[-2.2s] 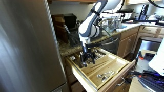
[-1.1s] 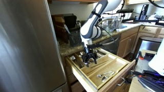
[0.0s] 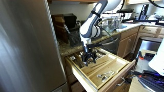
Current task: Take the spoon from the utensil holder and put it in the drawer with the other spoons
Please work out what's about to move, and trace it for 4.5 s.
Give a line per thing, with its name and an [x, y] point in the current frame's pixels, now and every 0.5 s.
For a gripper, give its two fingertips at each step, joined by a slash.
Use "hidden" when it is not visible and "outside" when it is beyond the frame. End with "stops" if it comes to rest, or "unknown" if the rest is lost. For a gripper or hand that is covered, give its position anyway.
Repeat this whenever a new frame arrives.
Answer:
gripper: [95, 63]/[87, 66] [94, 63]/[87, 66] [94, 63]/[86, 66] [93, 63]/[86, 66] [92, 62]/[85, 65] [91, 61]/[84, 64] stops

